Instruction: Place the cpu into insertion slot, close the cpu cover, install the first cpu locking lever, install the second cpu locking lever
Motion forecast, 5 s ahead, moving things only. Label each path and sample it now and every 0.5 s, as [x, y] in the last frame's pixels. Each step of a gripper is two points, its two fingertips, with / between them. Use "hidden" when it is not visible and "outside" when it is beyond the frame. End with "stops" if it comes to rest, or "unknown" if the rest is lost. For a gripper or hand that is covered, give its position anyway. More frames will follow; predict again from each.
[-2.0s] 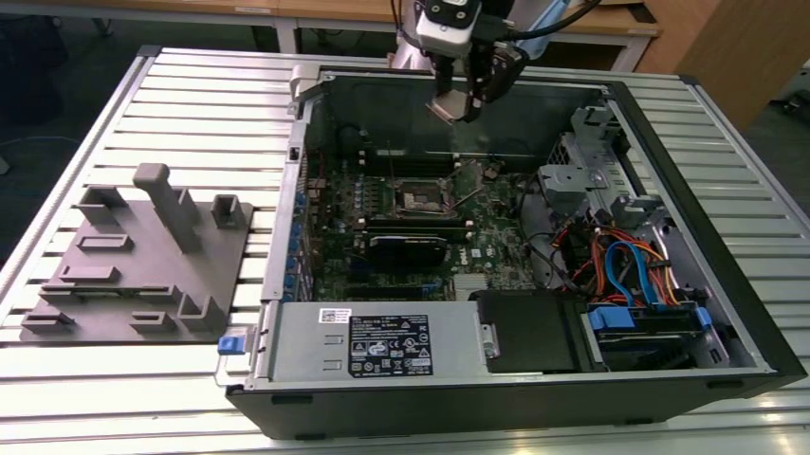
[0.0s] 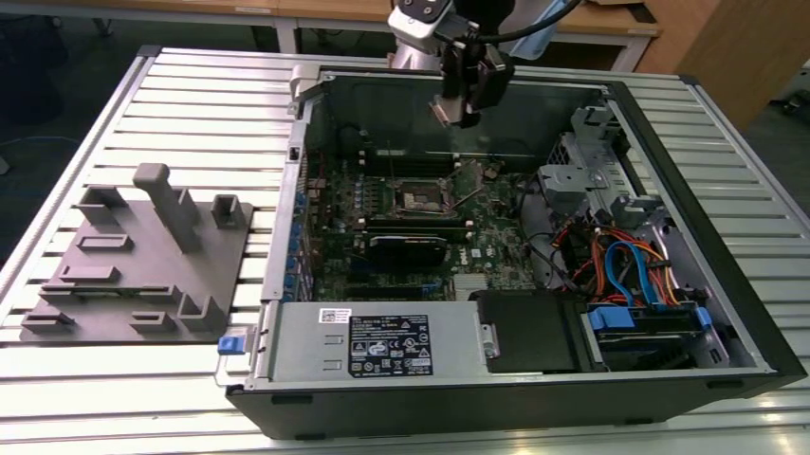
square silver CPU chip: [451, 110] [451, 110] [451, 111] [451, 111] [451, 111] [451, 112] [450, 114] [446, 119] [442, 125] [438, 130] [435, 135]
gripper: [464, 136]/[449, 112] [462, 138]/[451, 113] [462, 138]/[452, 114] [462, 138]/[452, 114] [462, 138]/[452, 114] [461, 139]/[453, 115] [459, 141]/[452, 116] [457, 146]/[450, 121] [452, 152]/[446, 128] [447, 157]/[443, 132] [436, 161]/[432, 136]

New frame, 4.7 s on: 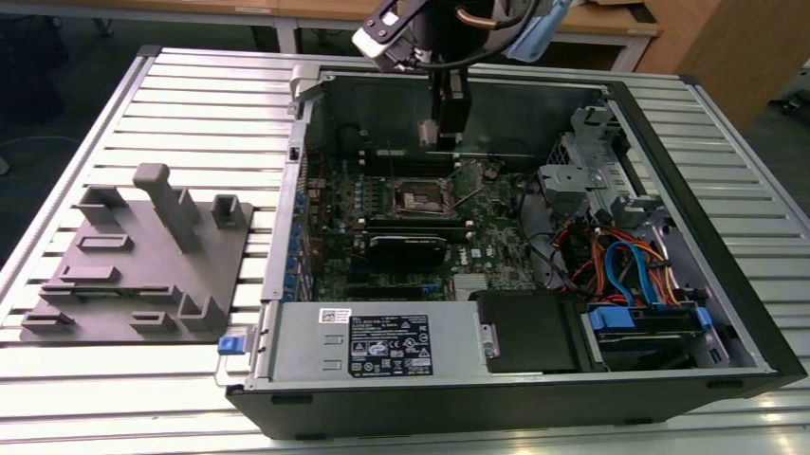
square silver CPU chip: [437, 133] [434, 136] [431, 139] [428, 143] [427, 145] [427, 146] [427, 148] [427, 150] [426, 154] [426, 158] [425, 163]
gripper: [442, 158]/[438, 133] [435, 163]/[431, 138] [434, 167]/[431, 143] [434, 167]/[431, 143] [434, 167]/[430, 143] [434, 167]/[430, 143] [434, 168]/[430, 144] [433, 173]/[429, 148] [432, 177]/[428, 153] [432, 182]/[428, 158] [431, 186]/[427, 162]

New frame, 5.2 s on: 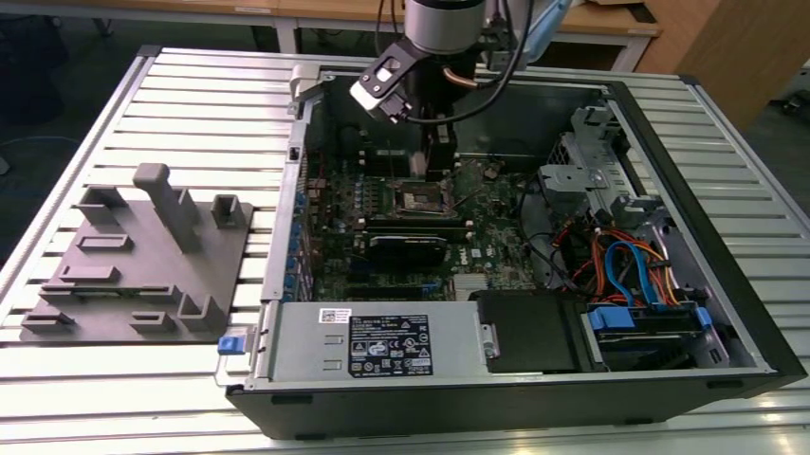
square silver CPU chip: [424, 164] [424, 167] [424, 170] [424, 171] [424, 171] [424, 171] [423, 173] [422, 177] [422, 182] [421, 187] [421, 190]
gripper: [431, 188]/[427, 164] [430, 192]/[427, 168] [430, 194]/[426, 170] [430, 194]/[426, 171] [430, 195]/[426, 171] [430, 195]/[426, 171] [430, 195]/[426, 172] [429, 199]/[425, 176] [428, 204]/[425, 180] [427, 208]/[424, 185] [426, 212]/[423, 189]

